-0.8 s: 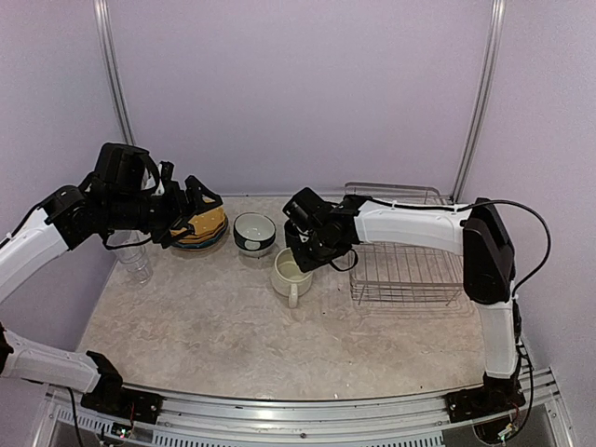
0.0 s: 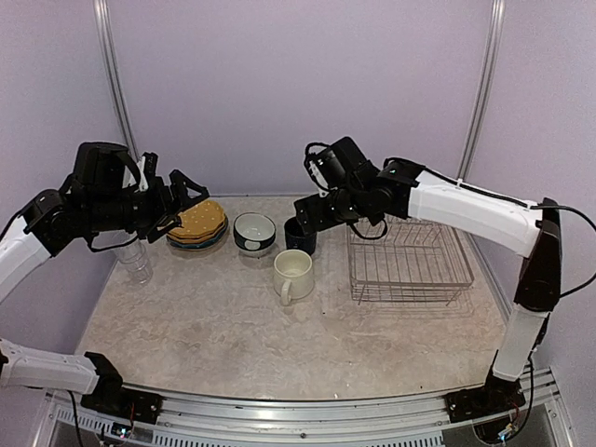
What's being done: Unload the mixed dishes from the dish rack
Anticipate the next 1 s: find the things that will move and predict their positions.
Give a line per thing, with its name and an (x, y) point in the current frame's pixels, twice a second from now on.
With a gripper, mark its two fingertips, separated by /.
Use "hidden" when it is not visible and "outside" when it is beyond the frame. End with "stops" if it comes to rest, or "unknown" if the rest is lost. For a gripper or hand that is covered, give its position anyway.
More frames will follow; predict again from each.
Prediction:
robot's left gripper: (180, 218)/(207, 193) (129, 182)/(152, 159) (81, 163)/(101, 142)
robot's right gripper: (298, 220)/(332, 208) (371, 166)/(413, 153) (467, 129)/(503, 129)

